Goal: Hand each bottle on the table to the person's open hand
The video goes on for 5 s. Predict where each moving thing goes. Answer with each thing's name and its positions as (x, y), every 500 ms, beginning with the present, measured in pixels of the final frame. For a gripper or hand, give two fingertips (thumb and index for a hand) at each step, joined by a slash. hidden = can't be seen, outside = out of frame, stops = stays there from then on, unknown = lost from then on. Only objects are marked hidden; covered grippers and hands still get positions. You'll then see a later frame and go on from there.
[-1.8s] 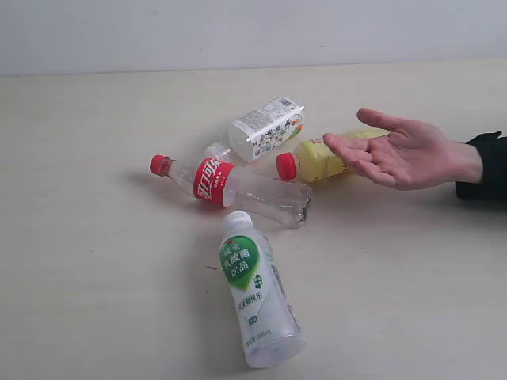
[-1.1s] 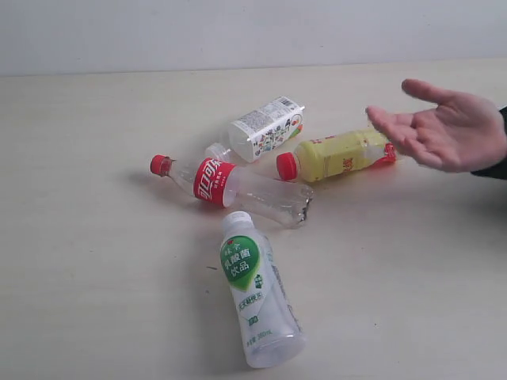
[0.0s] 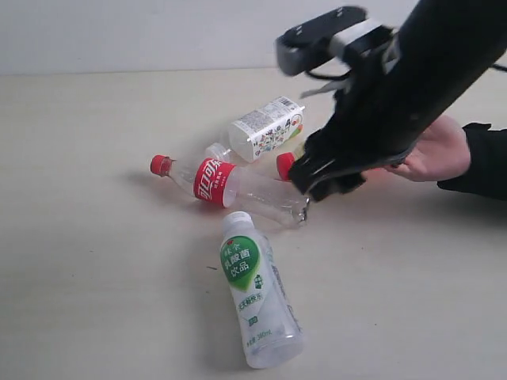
white bottle with green label: (260, 291) (260, 291) (263, 292) (266, 293) (275, 239) (414, 117) (434, 137) (424, 158) (422, 160) hidden hidden
person's hand: (372, 107)/(337, 131) (374, 109)/(339, 133) (375, 111)/(340, 134) (376, 112)/(341, 136) (378, 113)/(343, 137) (378, 108)/(340, 138) (386, 101)/(346, 123) (386, 108)/(346, 127) (390, 112)/(347, 130) outside outside
robot's right gripper: (312, 191)/(347, 167) (225, 284)/(276, 239) (228, 316)/(278, 272) (241, 319)/(276, 287) (236, 285)/(274, 252) (391, 115)/(440, 94) (395, 159)/(442, 150) (387, 177)/(429, 166) (379, 167)/(431, 152) outside outside

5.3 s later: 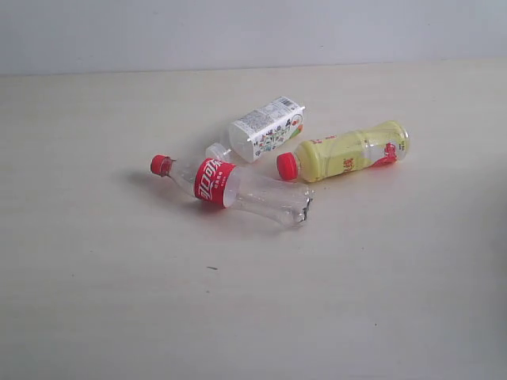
person's hand: outside outside outside outside outside (453, 29)/(404, 46) (378, 73)/(324, 115) (371, 76)/(318, 112) (372, 74)/(321, 107) (374, 74)/(325, 104) (375, 73)/(326, 102)
robot's right gripper: outside outside outside outside outside outside (478, 190)/(479, 190) (331, 138)/(337, 136) (253, 171)/(274, 140) (242, 192)/(255, 151) (234, 206)/(247, 165)

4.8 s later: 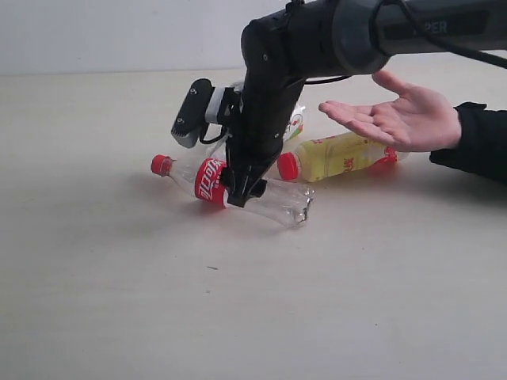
clear cola bottle with red label: (234, 190) (225, 180) (216, 171) (208, 135) (354, 23) (382, 85) (394, 106) (394, 106) (430, 60) hidden hidden
person's hand: (375, 74)/(326, 103) (375, 73)/(327, 102) (376, 72)/(328, 101) (376, 70)/(329, 99) (379, 77)/(330, 103) (386, 76)/(334, 105) (388, 74)/(334, 105) (391, 64)/(344, 94) (407, 17)/(376, 32) outside outside
robot's right gripper: (236, 201)/(249, 159) (237, 218)/(249, 178) (239, 223)/(250, 197) (207, 176)/(231, 155) (351, 16)/outside (373, 121)/(406, 113) (366, 134)/(401, 126) (359, 115)/(411, 102) (390, 43)/(433, 30) (480, 81)/(481, 81) outside

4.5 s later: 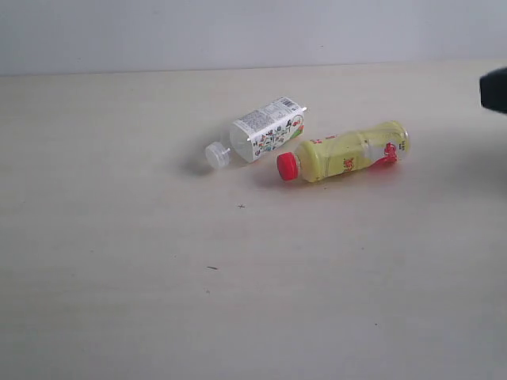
robot's left gripper: outside outside outside outside outside outside outside outside outside outside (30, 14)/(31, 15)
robot's right gripper: (480, 81)/(481, 81) outside outside outside outside outside outside outside outside outside outside

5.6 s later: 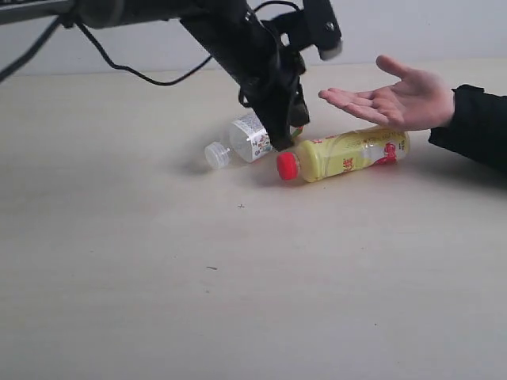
yellow bottle with red cap: (345, 153) (345, 153) (344, 151) (346, 150) (350, 150) (353, 150) (355, 119) (360, 85) (394, 86) (416, 110) (406, 140)
person's hand: (379, 59)/(329, 89) (378, 60)/(329, 90) (378, 60)/(330, 90) (378, 59)/(335, 89) (379, 57)/(341, 88) (380, 56)/(347, 86) (378, 57)/(333, 85) (380, 65)/(332, 93) (381, 73)/(332, 101) (387, 85)/(335, 115) (403, 85)/(334, 132)
robot's left gripper: (315, 126)/(316, 133) (328, 131)/(335, 180) (335, 133)/(346, 179) (334, 145)/(347, 190) (333, 156)/(347, 200) (335, 156)/(348, 193) (320, 135)/(331, 175) (325, 86)/(318, 135) (390, 50)/(352, 104) (414, 76)/(374, 119) (401, 102)/(362, 139)

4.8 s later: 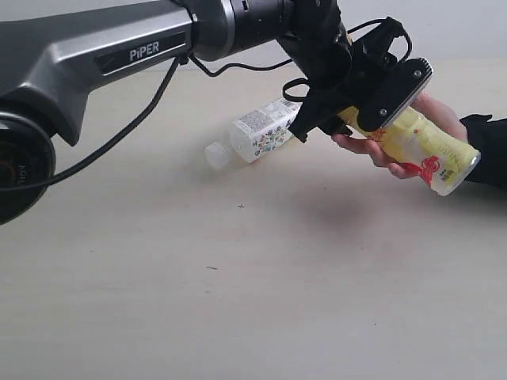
yellow bottle with red cap: (406, 140) (404, 140) (406, 139) (402, 131) (409, 109) hidden hidden hidden hidden hidden hidden
person's hand: (404, 85)/(336, 131) (403, 85)/(331, 134) (412, 79)/(328, 141) (405, 80)/(331, 132) (400, 72)/(342, 110) outside outside outside outside outside (387, 58)/(332, 88)
robot's left gripper: (402, 100)/(363, 138) (398, 101)/(360, 139) (400, 96)/(358, 141) (402, 86)/(365, 136) (409, 62)/(371, 116) (412, 55)/(374, 111) (404, 46)/(368, 103) (351, 38)/(343, 101) (314, 64)/(315, 65) (241, 53)/(242, 53) (129, 27)/(130, 28)

